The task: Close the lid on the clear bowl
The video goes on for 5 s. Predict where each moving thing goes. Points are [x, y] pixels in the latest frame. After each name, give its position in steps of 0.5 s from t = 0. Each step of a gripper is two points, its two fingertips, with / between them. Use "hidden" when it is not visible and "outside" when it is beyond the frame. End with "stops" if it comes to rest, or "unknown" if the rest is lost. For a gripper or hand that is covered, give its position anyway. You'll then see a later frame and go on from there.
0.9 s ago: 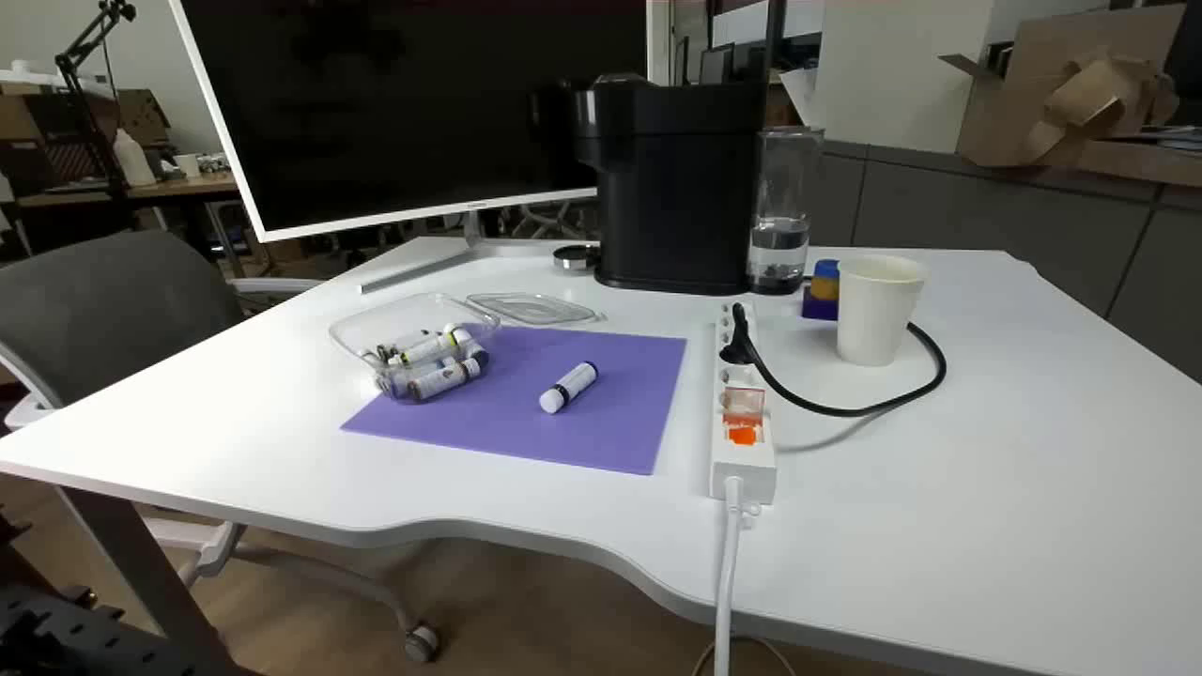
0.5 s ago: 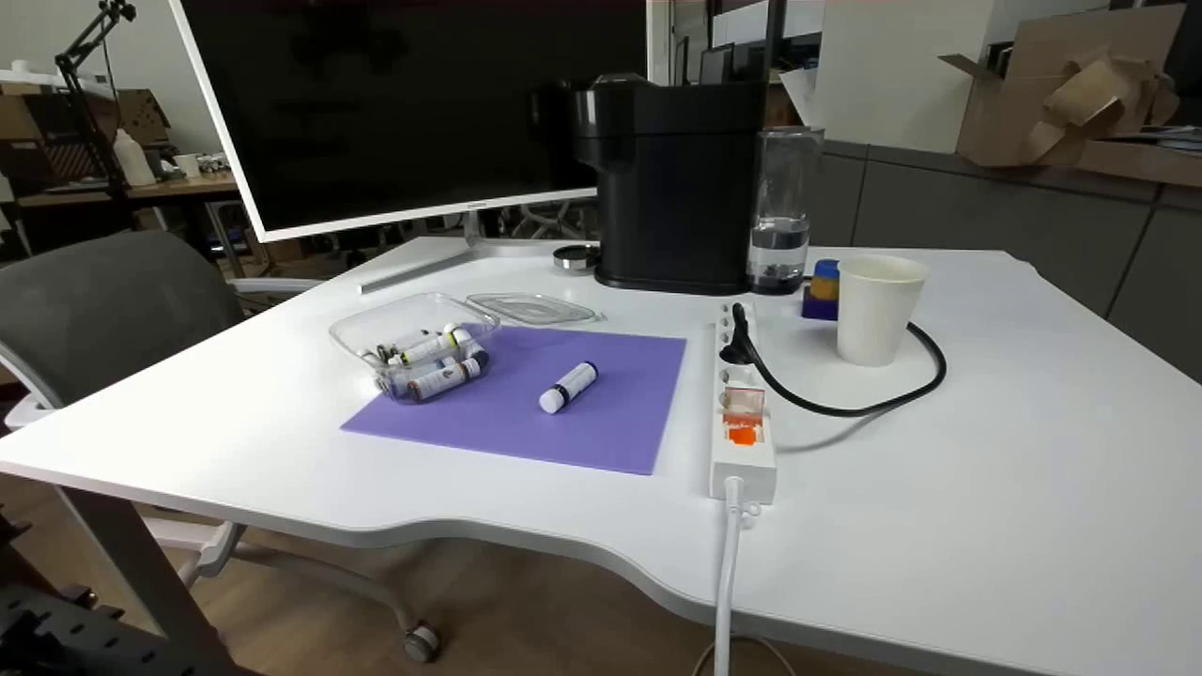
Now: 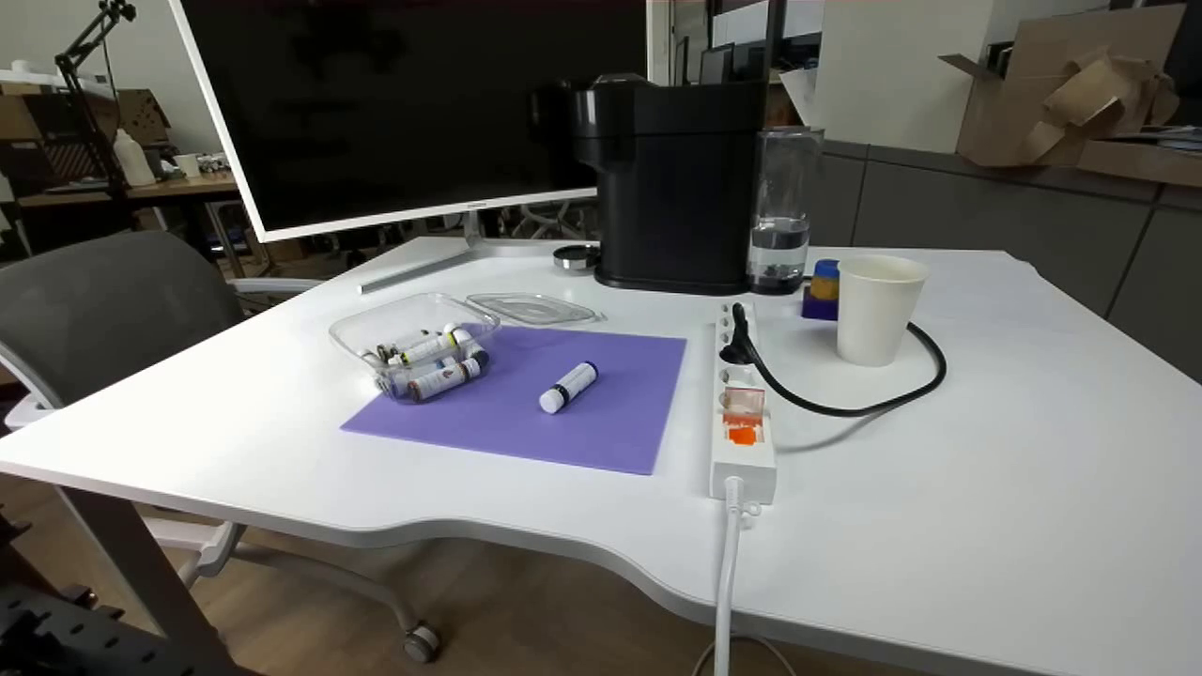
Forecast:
gripper: outside [604, 10]/[465, 44] [556, 218]/[465, 218] [548, 272]/[473, 265] [550, 287]/[487, 270] [576, 344]/[528, 318] [581, 356]/[537, 327] [588, 367]/[549, 334] [566, 322]/[532, 285] [560, 330]/[529, 290] [543, 350]/[515, 307]

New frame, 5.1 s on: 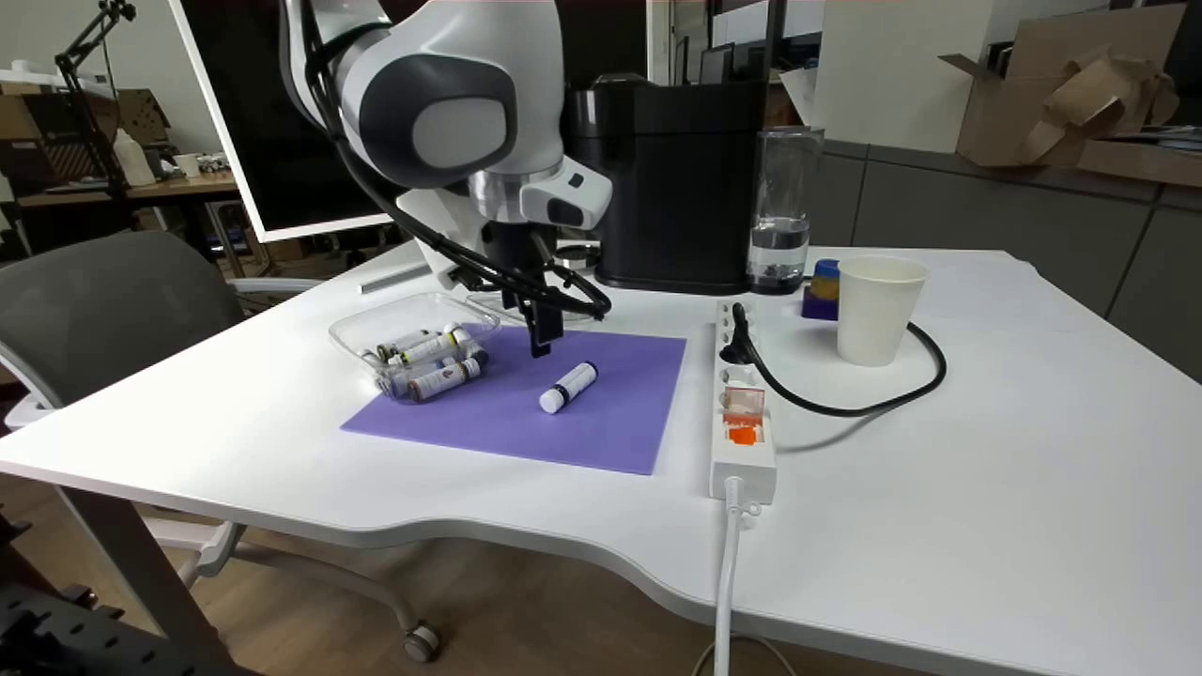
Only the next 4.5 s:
clear plastic lid: [532, 308] [532, 308] [532, 308] [531, 303] [528, 289] [507, 274] [487, 258] [457, 252] [432, 255] [411, 315]
gripper: [540, 352]/[512, 309] [546, 368]/[519, 322] [551, 351]/[523, 304] [551, 345]/[522, 296] [544, 322]/[514, 271] [539, 281]/[496, 231] [517, 270]/[461, 225] [486, 269]/[420, 230] [458, 257]/[383, 229] [435, 238]/[351, 218]

